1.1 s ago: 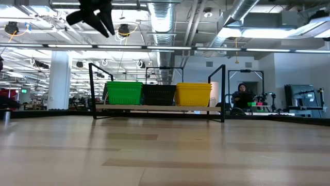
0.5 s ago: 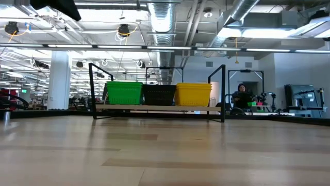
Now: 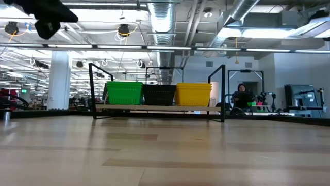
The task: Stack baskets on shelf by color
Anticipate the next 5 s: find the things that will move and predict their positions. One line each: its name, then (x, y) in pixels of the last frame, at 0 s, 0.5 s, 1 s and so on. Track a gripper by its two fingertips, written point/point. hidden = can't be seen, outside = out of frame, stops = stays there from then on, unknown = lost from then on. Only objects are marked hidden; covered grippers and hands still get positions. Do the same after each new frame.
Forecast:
robot's left gripper: (78, 20)/(78, 20) (83, 12)/(83, 12) (76, 19)/(76, 19) (79, 29)/(79, 29) (80, 39)/(80, 39) (71, 46)/(71, 46) (69, 39)/(69, 39) (73, 30)/(73, 30) (75, 45)/(75, 45) stops
robot's right gripper: outside outside outside outside (270, 16)/(270, 18) (281, 35)/(278, 37) (286, 25)/(282, 27) (285, 26)/(282, 28) (272, 36)/(270, 37) (262, 35)/(261, 36) (270, 40)/(267, 41)

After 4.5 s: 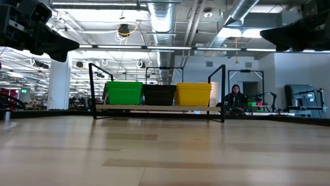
robot's right gripper: (262, 35)/(261, 36) (270, 40)/(267, 41) (261, 50)/(259, 51) stops

